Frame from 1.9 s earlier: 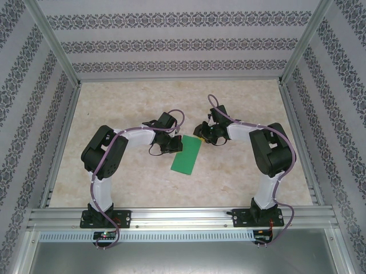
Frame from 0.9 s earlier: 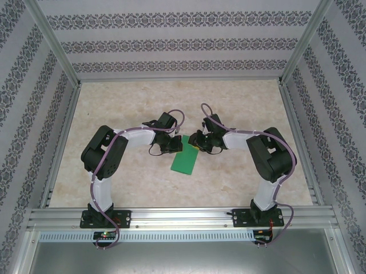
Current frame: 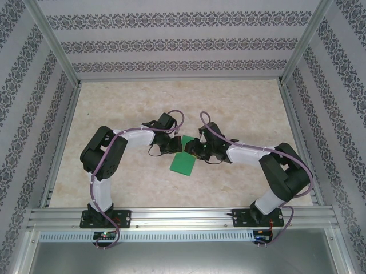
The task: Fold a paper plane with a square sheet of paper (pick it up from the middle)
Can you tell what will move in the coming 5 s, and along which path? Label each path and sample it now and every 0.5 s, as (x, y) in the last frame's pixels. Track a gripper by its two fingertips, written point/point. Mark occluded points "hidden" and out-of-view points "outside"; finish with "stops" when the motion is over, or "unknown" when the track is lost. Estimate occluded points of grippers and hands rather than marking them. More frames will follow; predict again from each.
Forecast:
robot's left gripper: (180, 152)/(180, 152) (180, 152)/(180, 152) (179, 152)/(180, 152) (179, 153)/(179, 153) (177, 155)/(178, 155) (168, 154)/(171, 153) (165, 156)/(169, 155) (163, 157)/(168, 156) (163, 156)/(168, 155) stops
robot's right gripper: (185, 151)/(189, 153) (186, 161)/(190, 163) (183, 169)/(187, 171) (183, 169)/(187, 171) (186, 170)/(190, 172) (189, 153)/(195, 155) (186, 152)/(193, 154) (185, 151)/(193, 152) (186, 152)/(194, 154) (183, 152)/(194, 153) (180, 156)/(191, 151)

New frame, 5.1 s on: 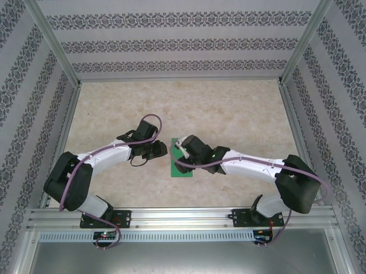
robot's left gripper: (160, 154)/(165, 152) (155, 154)/(160, 152) (152, 153)/(157, 151) (152, 155)/(157, 153) (153, 155)/(158, 153) (155, 156)/(161, 153) (165, 157)/(172, 152) (174, 156)/(180, 152) (178, 155)/(183, 151) stops
robot's right gripper: (178, 163)/(188, 156) (181, 173)/(185, 161) (181, 177)/(184, 165) (176, 182)/(178, 169) (176, 175)/(178, 166) (176, 171)/(179, 163) (177, 171)/(179, 163) (178, 171)/(181, 163) (173, 176)/(179, 164) (169, 179)/(176, 167) (172, 171)/(175, 167)

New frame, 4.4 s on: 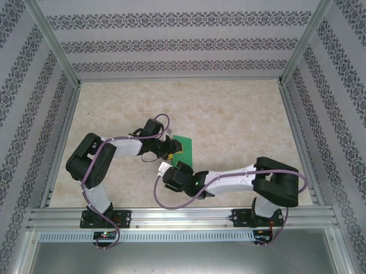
folded green paper: (182, 156) (182, 156) (181, 157) (181, 155) (179, 148) (177, 142) (177, 143) (181, 156) (183, 161) (184, 162) (185, 163)
robot's left gripper: (178, 155)/(183, 151) (178, 155)/(183, 151) (173, 149)/(180, 145) (150, 142)/(160, 137) (139, 143)/(148, 138) (138, 147)/(146, 143) (137, 147)/(145, 143) (142, 153)/(149, 149) (151, 163)/(154, 161) (162, 170)/(164, 169) (171, 172)/(172, 171)
robot's right gripper: (169, 180)/(177, 167) (171, 172)/(175, 167) (175, 166)/(175, 166) (173, 153)/(173, 153) (171, 138)/(171, 138) (169, 147)/(169, 147) (183, 130)/(183, 130) (170, 155)/(170, 155) (172, 167)/(172, 167) (174, 166)/(174, 166) (178, 168)/(178, 168)

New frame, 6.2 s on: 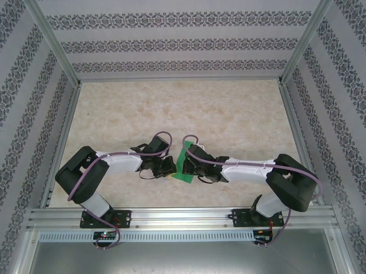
robot's left gripper: (174, 173)/(175, 173) (174, 172)/(175, 171) (175, 171)/(176, 171) (175, 171)/(176, 171) (175, 171)/(176, 171) (175, 171)/(176, 170) (175, 171)/(176, 170) (175, 171)/(176, 170) (173, 167)/(177, 166) (183, 158)/(186, 157) (188, 157)/(191, 156)
robot's right gripper: (185, 166)/(185, 166) (190, 163)/(190, 163) (191, 164)/(191, 164) (191, 163)/(191, 163) stops

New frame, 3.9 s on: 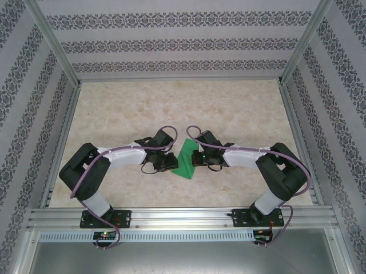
robot's left gripper: (173, 169)/(176, 168) (181, 158)/(184, 157) (188, 157)/(191, 156) (187, 157)/(189, 156) (185, 159)/(186, 159) stops
robot's right gripper: (193, 161)/(193, 161) (193, 160)/(193, 160) (193, 160)/(193, 160) (192, 160)/(192, 160) (192, 159)/(192, 159) (190, 159)/(194, 159) (186, 162)/(187, 162) (183, 169)/(183, 169) (181, 170)/(181, 170) (182, 172)/(182, 172) (183, 175)/(183, 175)

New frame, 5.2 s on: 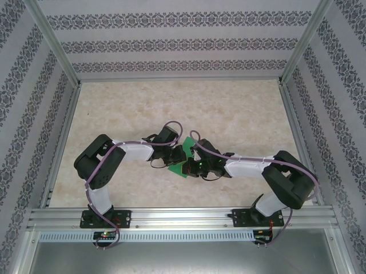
robot's left gripper: (184, 161)/(185, 160) (184, 161)/(185, 160) (184, 161)/(185, 160) (182, 160)/(184, 159) (180, 156)/(181, 156) (176, 150)/(178, 150) (170, 145)/(172, 144) (179, 151)/(181, 150) (180, 157)/(181, 156) stops
robot's right gripper: (182, 172)/(182, 173) (183, 177)/(183, 177) (182, 174)/(182, 174) (182, 174)/(182, 174) (183, 174)/(183, 174) (183, 174)/(183, 174) (183, 173)/(183, 173) (184, 173)/(184, 173) (184, 173)/(184, 173) (180, 162)/(180, 162) (181, 166)/(181, 166)

